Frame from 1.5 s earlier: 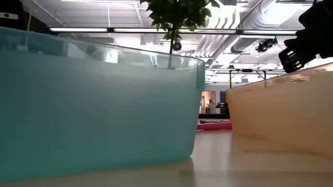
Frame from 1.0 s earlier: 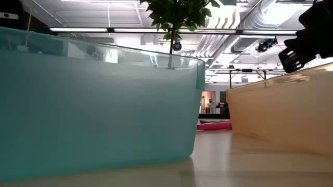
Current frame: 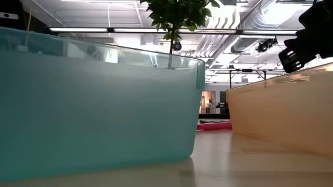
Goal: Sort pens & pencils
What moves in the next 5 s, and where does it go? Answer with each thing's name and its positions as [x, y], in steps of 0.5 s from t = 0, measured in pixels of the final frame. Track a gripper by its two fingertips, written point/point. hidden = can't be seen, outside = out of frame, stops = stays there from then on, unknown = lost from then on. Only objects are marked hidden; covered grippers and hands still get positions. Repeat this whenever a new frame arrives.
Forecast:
robot's right gripper: [295, 37]/[286, 44] [295, 37]/[286, 44] [295, 35]/[285, 42] outside outside outside outside outside outside outside [204, 0]/[208, 4]

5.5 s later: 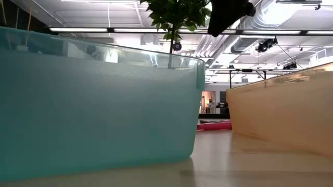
robot's left gripper: outside outside outside outside outside outside outside outside outside [126, 2]/outside [118, 9]/[118, 7]
robot's right gripper: [211, 34]/[215, 36] [228, 21]/[231, 25] [232, 21]/[235, 25] [232, 20]/[234, 24] [234, 21]/[236, 25] [240, 28]/[242, 32] [245, 47]/[247, 49] [254, 75]/[255, 76] [240, 80]/[244, 84] [229, 89]/[234, 92] [221, 94]/[227, 95]

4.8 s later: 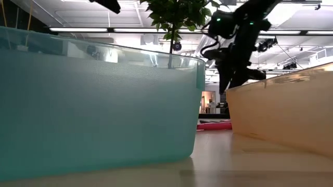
robot's left gripper: [121, 6]/[121, 4] [115, 11]/[115, 9] [106, 17]/[104, 16] [104, 18]/[101, 18] stops
robot's right gripper: [221, 94]/[226, 96] [222, 95]/[228, 96] [225, 97]/[232, 98] [226, 107]/[233, 108] [224, 111]/[231, 112] [224, 113]/[231, 114] [225, 115]/[232, 115] [224, 117]/[231, 118] [224, 120]/[231, 121] stops

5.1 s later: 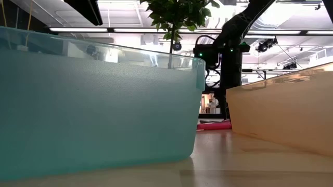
pink pen: [226, 122] [227, 122] [227, 116] [229, 100] [230, 84] [230, 65] [222, 34] hidden hidden hidden hidden
robot's left gripper: [103, 18]/[100, 19] [103, 18]/[100, 19] [103, 18]/[100, 19] [104, 18]/[101, 19] [105, 17]/[102, 17] [109, 13]/[105, 11] outside outside outside outside outside
robot's right gripper: [226, 120]/[229, 121] [226, 120]/[229, 121] [226, 113]/[228, 114] [227, 102]/[230, 103] [227, 81]/[229, 82] [226, 64]/[228, 65] [211, 36]/[213, 38] outside outside outside outside

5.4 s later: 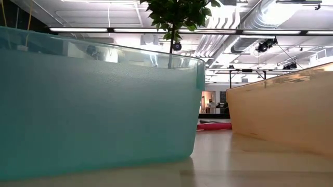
pink pen: hidden hidden hidden hidden hidden hidden hidden hidden [44, 30] [54, 96] [60, 136]
robot's left gripper: outside outside outside outside outside outside outside outside [55, 14]/[44, 2] outside outside
robot's right gripper: outside outside outside outside outside outside outside outside outside outside outside/[220, 5]

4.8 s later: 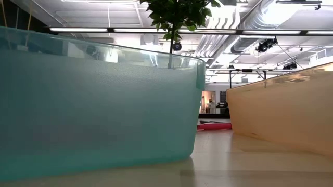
robot's right gripper: outside [227, 28]/[232, 37] [221, 53]/[227, 59] [223, 71]/[230, 73] [227, 90]/[236, 91] [235, 103]/[244, 103] [239, 118]/[249, 118] [242, 118]/[253, 118] [240, 118]/[249, 118] [236, 117]/[246, 117] [238, 122]/[247, 122]

